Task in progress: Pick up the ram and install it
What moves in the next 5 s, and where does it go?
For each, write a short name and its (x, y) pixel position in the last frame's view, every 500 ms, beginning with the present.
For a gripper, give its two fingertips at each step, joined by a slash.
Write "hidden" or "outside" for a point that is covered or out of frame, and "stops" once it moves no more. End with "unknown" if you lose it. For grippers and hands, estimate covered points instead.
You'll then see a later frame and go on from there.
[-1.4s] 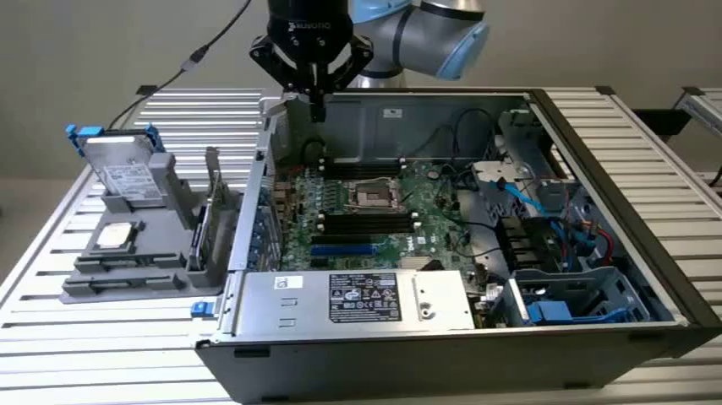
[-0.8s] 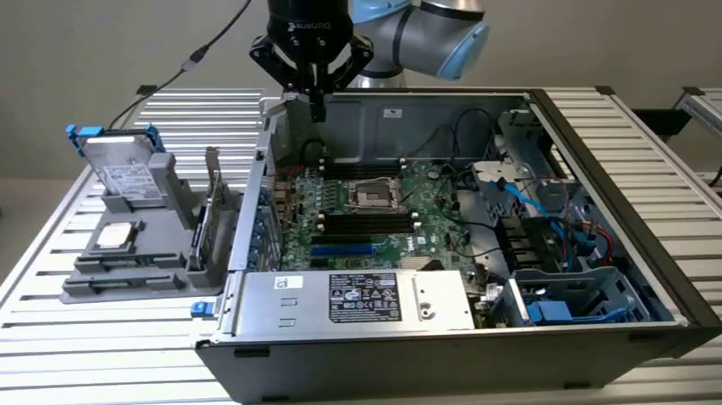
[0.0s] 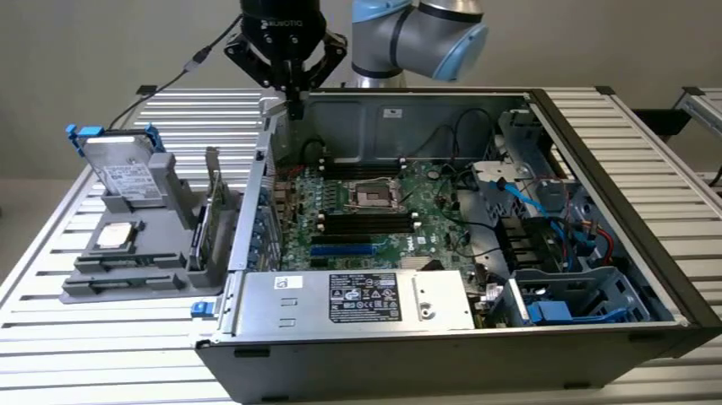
gripper: (297, 114)/(297, 114) (279, 114)/(279, 114) (260, 115)/(260, 115) (241, 116)/(241, 116) (221, 117)/(221, 117) (201, 117)/(200, 117) (181, 117)/(181, 117) (162, 117)/(162, 117) (143, 117)/(143, 117) (123, 120)/(123, 120) (108, 128)/(108, 128)

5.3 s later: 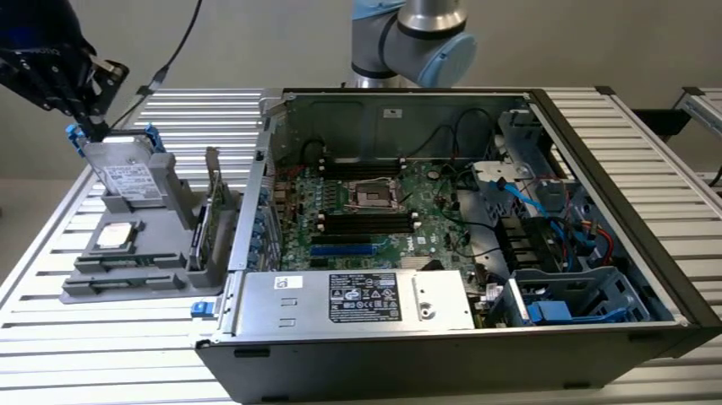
gripper: (100, 134)/(99, 134) (85, 147)/(84, 147) (75, 157)/(75, 157) (75, 157)/(75, 157) (75, 157)/(75, 157) (75, 157)/(75, 157) (74, 158)/(74, 158) (73, 160)/(73, 160) (73, 164)/(73, 164) (73, 167)/(73, 167) (73, 171)/(73, 171)

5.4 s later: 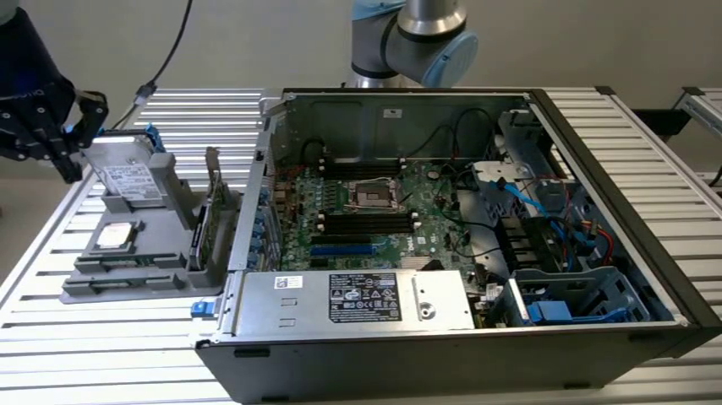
gripper: (74, 174)/(73, 174) (74, 178)/(74, 178) (74, 181)/(74, 181) (75, 185)/(75, 185) (76, 188)/(75, 188) (76, 192)/(76, 192) (78, 196)/(77, 196) (79, 200)/(79, 200) (81, 204)/(80, 204) (82, 208)/(82, 208) (84, 212)/(84, 212)

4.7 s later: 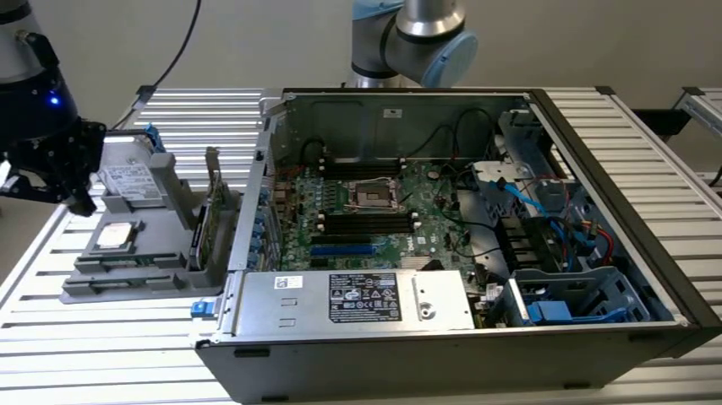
gripper: (83, 210)/(83, 210) (85, 214)/(85, 214) (87, 218)/(87, 218) (89, 221)/(89, 221) (90, 222)/(90, 222) (92, 218)/(88, 226) (97, 218)/(88, 234) (99, 223)/(91, 239) (102, 228)/(94, 244) (104, 234)/(96, 250) (105, 244)/(97, 261)

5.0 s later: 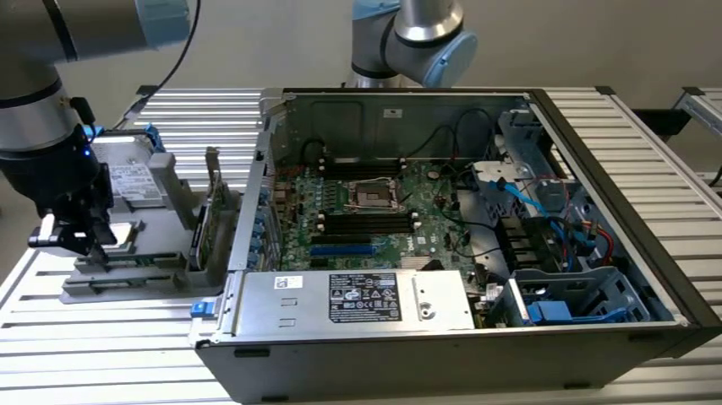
gripper: (105, 244)/(97, 261) (108, 250)/(100, 267) (112, 253)/(104, 269) (116, 256)/(108, 273) (119, 259)/(112, 276) (123, 263)/(116, 280) (126, 268)/(119, 285) (129, 273)/(122, 289) stops

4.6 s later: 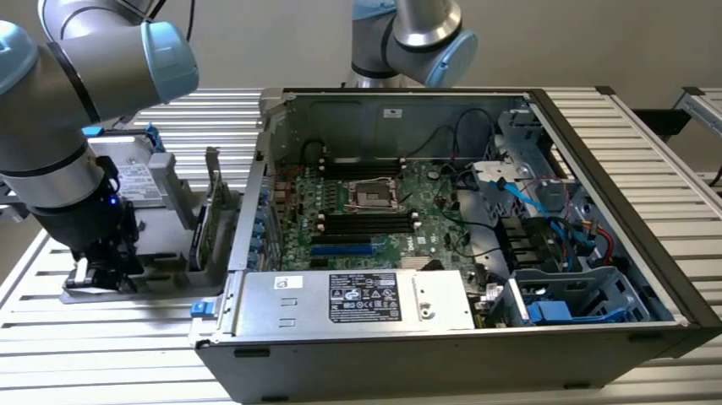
gripper: (133, 274)/(126, 291) (132, 277)/(128, 288) (131, 282)/(130, 284) (131, 282)/(130, 284) (131, 282)/(130, 284) (130, 280)/(129, 283) (128, 278)/(127, 280) (127, 276)/(126, 278) (127, 273)/(126, 276) stops

